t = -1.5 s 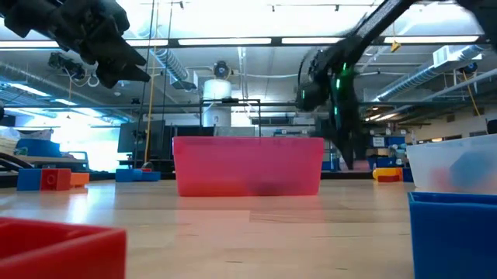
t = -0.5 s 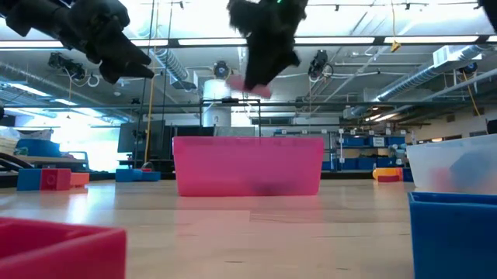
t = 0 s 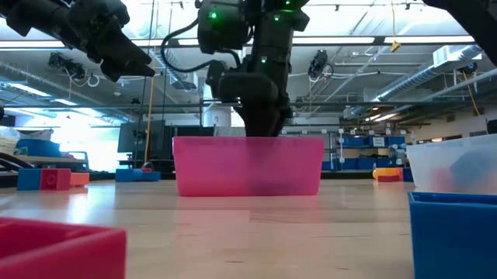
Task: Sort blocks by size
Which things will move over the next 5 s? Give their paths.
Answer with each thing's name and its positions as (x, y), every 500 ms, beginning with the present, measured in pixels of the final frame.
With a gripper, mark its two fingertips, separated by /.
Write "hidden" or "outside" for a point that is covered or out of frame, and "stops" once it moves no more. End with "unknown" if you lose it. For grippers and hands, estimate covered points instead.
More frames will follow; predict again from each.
small blue block: (408, 174) (408, 174) (408, 174) (408, 174) (408, 174) (408, 174) (408, 174) (374, 139) (315, 81) hidden hidden
robot's right gripper: (256, 159)/(261, 159) (253, 133)/(263, 136) (296, 82)/(308, 83) (380, 134)/(398, 133) (408, 163)/(436, 159) (404, 184)/(430, 182) (405, 185)/(414, 184) (389, 148)/(397, 148) (305, 88)/(311, 90) (258, 148)/(263, 149) (253, 161)/(266, 163)

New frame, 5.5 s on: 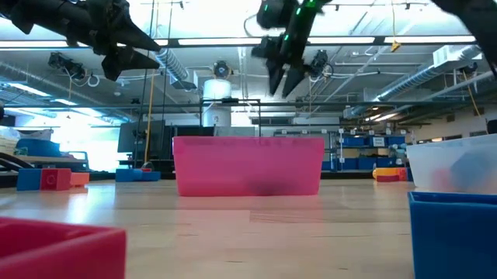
robot's left gripper: (160, 66)/(161, 50) (163, 60)/(165, 41) (167, 98)/(177, 91) (149, 134)/(157, 132) (118, 151)/(125, 153) (125, 154)/(132, 155) (143, 143)/(144, 146) (129, 154)/(129, 156) (126, 169)/(128, 171) (126, 171)/(129, 172) (113, 181)/(118, 182)
robot's right gripper: (272, 93)/(283, 96) (314, 96)/(327, 99) (363, 102)/(379, 109) (378, 86)/(390, 94) (389, 73)/(397, 81) (387, 73)/(395, 81) (370, 68)/(380, 77) (360, 71)/(370, 80) (350, 75)/(361, 83) stops

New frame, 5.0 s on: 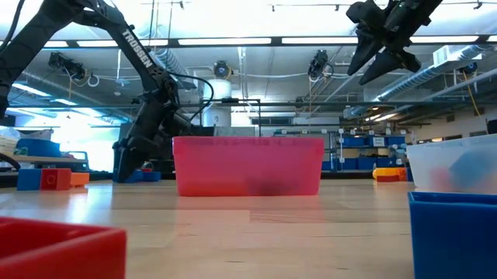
large blue block: (127, 176) (135, 165) (180, 107) (240, 50) (253, 27) (253, 25) (255, 23) (275, 30) (360, 55) (446, 98) (488, 144)
robot's left gripper: (113, 181)/(118, 182) (122, 170)/(126, 171) (176, 119)/(182, 115) (253, 55)/(257, 45) (261, 40)/(264, 27) (261, 39)/(264, 27) (263, 36)/(266, 22) (263, 40)/(267, 18) (262, 41)/(267, 19) (253, 45)/(257, 24) (231, 40)/(232, 18)
robot's right gripper: (349, 76)/(360, 84) (350, 76)/(359, 84) (346, 73)/(353, 81) (304, 32)/(306, 47) (267, 3)/(268, 31) (244, 2)/(243, 24) (245, 5)/(244, 19) (252, 8)/(251, 22) (332, 59)/(336, 68) (445, 104)/(460, 109) (466, 143)/(493, 147)

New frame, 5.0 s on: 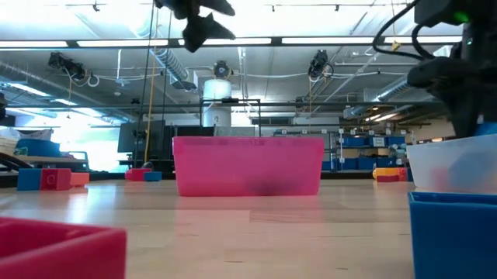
large blue block: (489, 140) (481, 177) stops
small blue block: (455, 236) (455, 236) (455, 236) (455, 236) (455, 236) (455, 236) (450, 236) (385, 180) (269, 74) (254, 89) (251, 119)
robot's left gripper: (234, 38)/(235, 15) (187, 22)/outside (178, 7)/outside (177, 8)/outside (178, 20)/outside (175, 20)/outside (172, 19)/outside (180, 10)/outside outside (127, 25)/(113, 1) (121, 46)/(109, 26)
robot's right gripper: (466, 144)/(492, 147) (427, 103)/(449, 112) (337, 25)/(344, 38) (376, 74)/(362, 93) outside/(392, 81) outside/(373, 180) outside/(427, 254) (387, 193)/(348, 187) (262, 67)/(269, 76) (244, 83)/(254, 89) (249, 135)/(259, 138)

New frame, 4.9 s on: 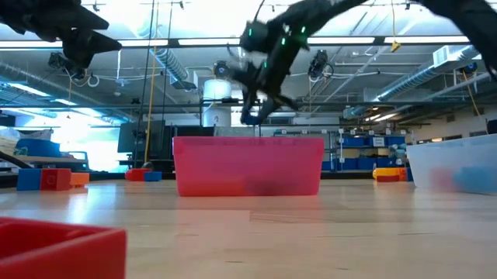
flat red block: (388, 179) (388, 179) (388, 179) (388, 179) (388, 179) (386, 179) (384, 179) (378, 177) (345, 139) (279, 80) (237, 90)
robot's left gripper: (121, 48)/(108, 28) (123, 44)/(111, 23) (125, 49)/(118, 30) (125, 50)/(118, 31) (124, 53)/(117, 35) (124, 52)/(115, 32) (124, 52)/(116, 32) (124, 52)/(116, 32) (124, 52)/(116, 32) (125, 47)/(117, 27) (125, 47)/(117, 27)
robot's right gripper: (243, 122)/(253, 126) (252, 147)/(268, 152) (297, 123)/(312, 125) (354, 136)/(374, 132) (379, 167)/(401, 167) (376, 183)/(396, 183) (378, 183)/(396, 183) (376, 184)/(388, 183) (349, 147)/(360, 149) (283, 72)/(289, 79) (244, 88)/(248, 94)

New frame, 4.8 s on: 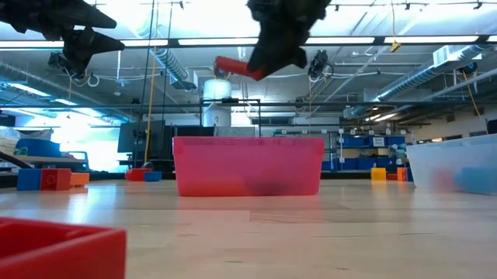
flat red block: (239, 68) (234, 132) (228, 184) (224, 187) stops
robot's left gripper: (125, 47)/(117, 27) (125, 47)/(117, 27) (125, 48)/(117, 27) (125, 48)/(117, 27) (127, 47)/(119, 26) (139, 51)/(142, 28) (94, 61)/(120, 45) outside outside outside outside
robot's right gripper: (251, 73)/(255, 79) (241, 129)/(245, 134) (247, 163)/(252, 166) (249, 154)/(255, 158) (279, 59)/(284, 67) (353, 64)/(356, 74) (389, 65)/(387, 76) (398, 69)/(395, 79) (402, 67)/(398, 78) stops

